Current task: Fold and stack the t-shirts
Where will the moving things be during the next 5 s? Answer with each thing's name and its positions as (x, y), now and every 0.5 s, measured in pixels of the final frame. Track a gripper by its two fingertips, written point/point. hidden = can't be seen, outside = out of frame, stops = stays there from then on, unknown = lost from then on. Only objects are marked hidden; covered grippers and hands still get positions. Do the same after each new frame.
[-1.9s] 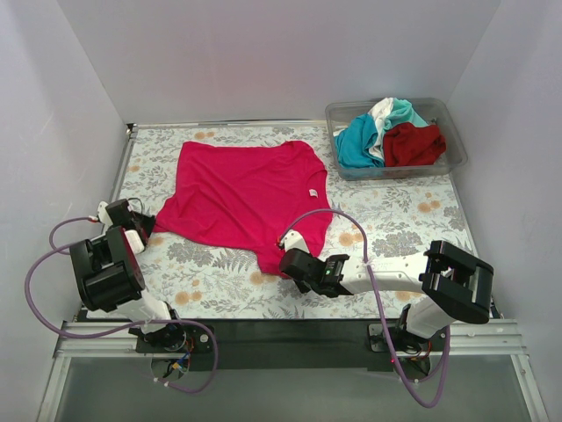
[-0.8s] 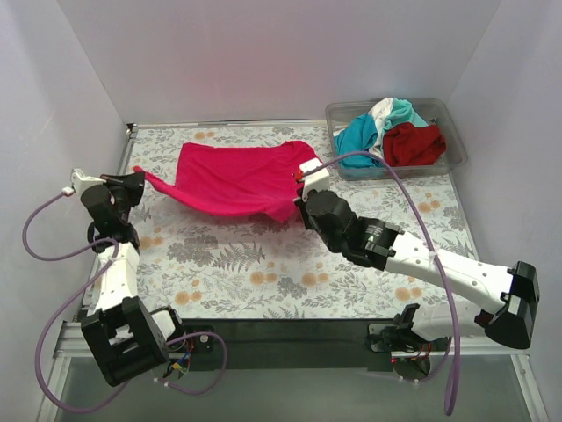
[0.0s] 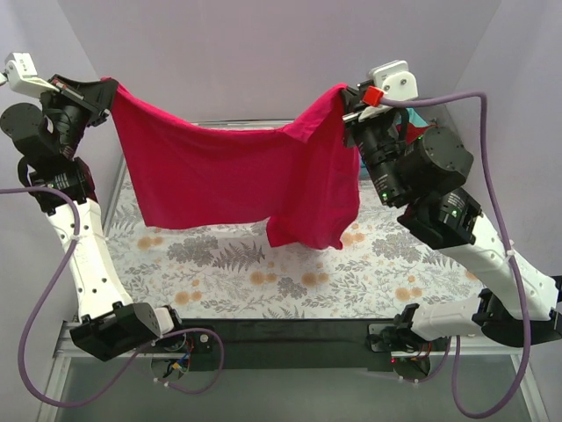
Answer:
crimson t-shirt: (246, 173) (262, 158) (262, 165) (246, 114) (243, 82) (241, 166) (236, 197) (239, 210) (239, 210) (242, 209) (247, 207)
robot's left gripper: (112, 81)/(114, 79) (109, 64)/(112, 63) (128, 87)/(129, 85) (124, 70)/(125, 68) (114, 45)/(115, 45) (141, 147)/(143, 146) (156, 194)/(157, 192) (143, 211)/(155, 186) (165, 209)/(179, 187) (200, 201)/(218, 185) (221, 188)/(240, 175)
robot's right gripper: (341, 87)/(345, 85) (381, 62)/(386, 60) (364, 70)/(369, 68) (324, 37)/(327, 35) (353, 5)/(357, 3) (317, 176)/(320, 174) (301, 221)/(304, 220) (304, 291)/(316, 280) (290, 238)/(305, 229) (287, 213)/(300, 207) (306, 198)/(318, 196)

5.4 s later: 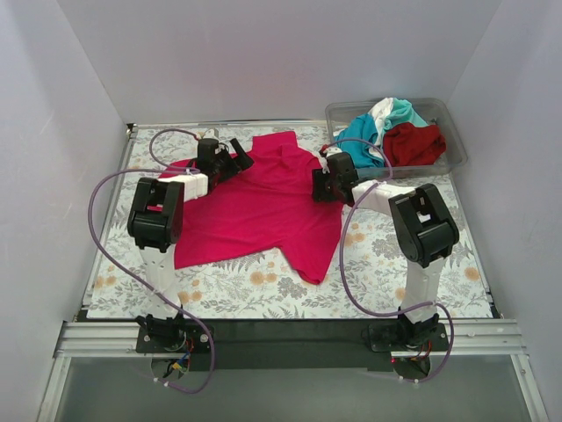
crimson t-shirt: (250, 206) (249, 206) (249, 206) (244, 204) (246, 198) (248, 192) stops
robot's left gripper: (231, 173)/(252, 161) (207, 164)/(232, 151) (192, 207)/(215, 189) (183, 191)/(204, 173) (191, 166)/(212, 152) (198, 170)/(224, 158) (143, 222)/(161, 196) (142, 229)/(154, 207) (143, 224)/(149, 210) (149, 218)/(151, 215) (141, 211)/(142, 208)
robot's right gripper: (314, 195)/(326, 193) (292, 191)/(305, 185) (293, 214)/(306, 208) (294, 220)/(306, 214) (298, 204)/(310, 200) (299, 197)/(312, 193) (306, 194)/(319, 189) (310, 195)/(323, 189) (312, 197)/(325, 191) (312, 199)/(326, 193) (298, 227)/(311, 220)

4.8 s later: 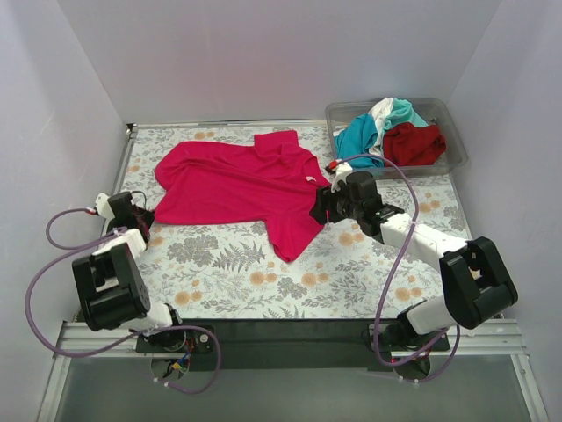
crimson t-shirt: (248, 189) (247, 190) (247, 190) (247, 192) (250, 197) (255, 206) (256, 208) (254, 203) (251, 198) stops
robot's left gripper: (146, 217)/(147, 214) (142, 211)/(143, 209) (145, 210)/(146, 207) (143, 207)/(144, 205) (143, 206)/(145, 203) (144, 201)/(146, 199) (135, 217)/(137, 214) (145, 206)/(147, 203) (154, 203)/(156, 201) (155, 201)/(157, 199) (158, 191)/(181, 173)
robot's right gripper: (310, 212)/(323, 207) (288, 252)/(302, 244) (285, 260)/(298, 253) (309, 260)/(312, 258) (329, 271)/(332, 270) (326, 289)/(329, 287) (331, 283)/(333, 282) (334, 233)/(336, 232) (320, 199)/(323, 198) (325, 190)/(327, 189) (314, 194)/(330, 187)

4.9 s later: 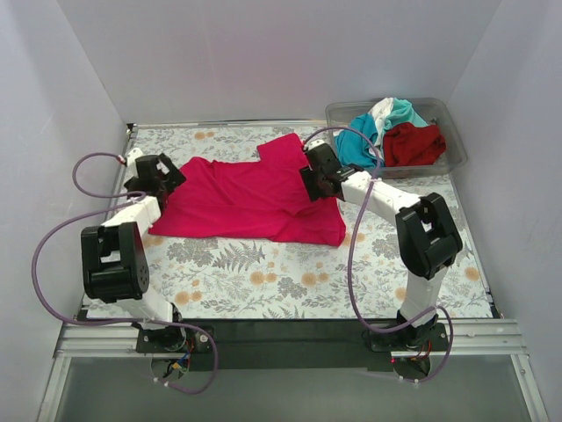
robot's left gripper: (155, 194)/(177, 176) (202, 200)/(226, 187) (212, 211)/(236, 199) (212, 218)/(236, 206) (212, 219)/(236, 207) (223, 222)/(249, 213) (272, 220)/(299, 219) (274, 219)/(300, 218) (274, 229)/(301, 228) (275, 231)/(302, 230) (255, 227)/(285, 224)
robot's right gripper: (314, 194)/(330, 187) (291, 209)/(300, 204) (289, 218)/(298, 214) (292, 214)/(294, 213) (286, 197)/(290, 195) (296, 190)/(305, 186) (308, 208)/(318, 203) (308, 210)/(318, 207) (309, 193)/(318, 190) (316, 183)/(326, 180) (316, 217)/(326, 213)

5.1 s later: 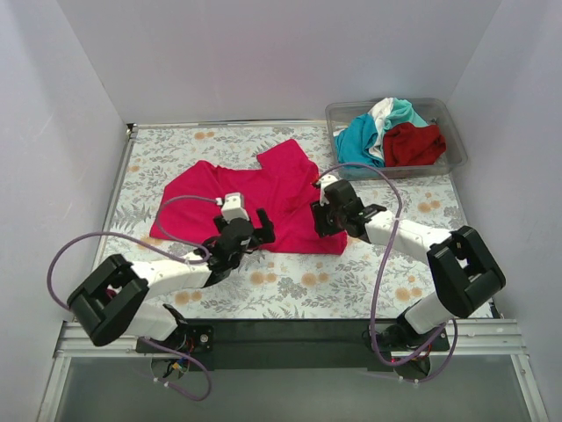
crimson t-shirt: (251, 204) (251, 204) (259, 209) (264, 214) (264, 214) (264, 214) (258, 220) (259, 226) (261, 231) stops
robot's left gripper: (242, 227)/(272, 223) (212, 239)/(240, 228) (213, 245)/(239, 232) (217, 243)/(244, 231) (204, 219)/(231, 204) (203, 230)/(227, 213) (195, 248)/(216, 226) (192, 250)/(214, 228) (189, 185)/(215, 167) (190, 184)/(216, 173) (192, 180)/(214, 172)
robot's right gripper: (315, 228)/(325, 224) (317, 246)/(327, 242) (330, 252)/(342, 249) (336, 258)/(349, 255) (307, 236)/(319, 231) (288, 243)/(299, 236) (272, 254)/(282, 247) (280, 266)/(290, 258) (285, 265)/(298, 255) (279, 242)/(293, 232) (294, 242)/(309, 233)

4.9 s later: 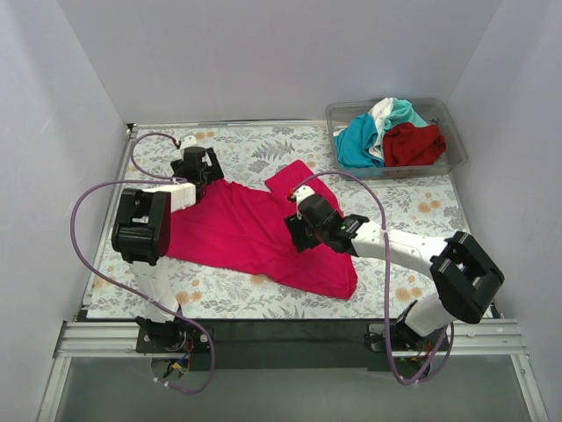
robot's left gripper: (192, 178)/(214, 170) (197, 181)/(210, 177) (201, 181)/(204, 180) (183, 188)/(186, 187) (174, 192)/(177, 191) (176, 190)/(178, 189) (176, 190)/(179, 189) (176, 190)/(179, 189) (177, 188)/(180, 187) (177, 187)/(180, 185) (175, 191)/(178, 190)
robot's right gripper: (293, 241)/(308, 233) (300, 242)/(315, 234) (305, 239)/(321, 232) (302, 204)/(318, 198) (291, 168)/(305, 162) (295, 158)/(308, 154) (291, 162)/(302, 157) (294, 160)/(296, 159) (299, 142)/(301, 141) (297, 180)/(299, 179) (304, 201)/(306, 199)

